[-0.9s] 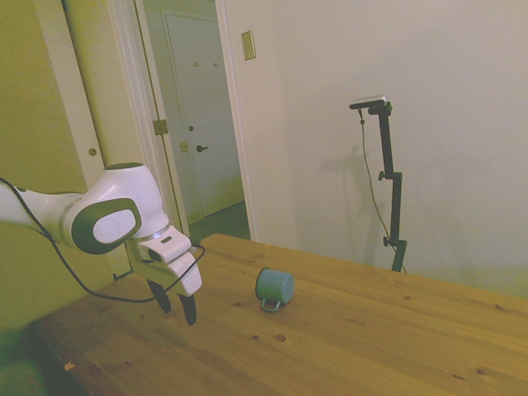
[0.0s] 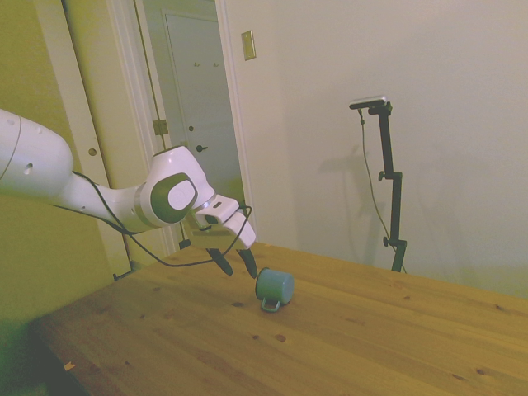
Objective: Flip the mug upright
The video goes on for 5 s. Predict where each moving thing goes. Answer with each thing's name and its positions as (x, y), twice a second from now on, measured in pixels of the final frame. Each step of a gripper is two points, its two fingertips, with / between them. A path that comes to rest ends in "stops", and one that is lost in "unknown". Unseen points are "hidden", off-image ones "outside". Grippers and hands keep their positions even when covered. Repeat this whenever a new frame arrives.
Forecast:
blue enamel mug: (274, 288) (274, 288) (274, 288) (274, 288) (274, 288) (274, 288) (274, 288) (272, 283) (271, 279) (261, 273) (249, 271)
gripper: (254, 275)/(232, 272) (264, 269)/(243, 272) (267, 266)/(251, 274) (273, 267)/(261, 278) (277, 269)/(267, 281) (282, 269)/(272, 281) (282, 274)/(275, 283) (281, 277)/(277, 282) (278, 272)/(278, 272) (265, 257)/(265, 257) (255, 273)/(255, 273)

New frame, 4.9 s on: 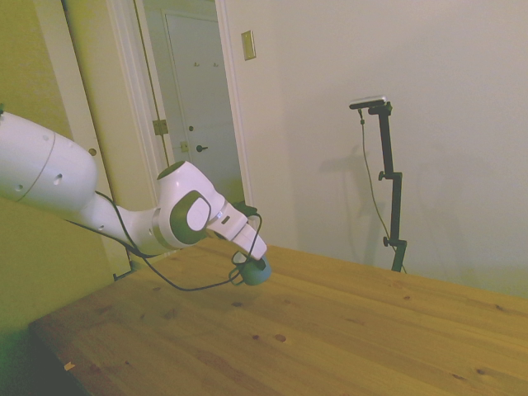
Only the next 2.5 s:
blue enamel mug: (251, 269) (241, 280) (240, 290) (240, 296) stops
gripper: (260, 268)/(260, 268) (254, 283)/(254, 283) (252, 294)/(252, 294) (251, 297)/(251, 297) (253, 292)/(249, 289) (229, 278)/(216, 270)

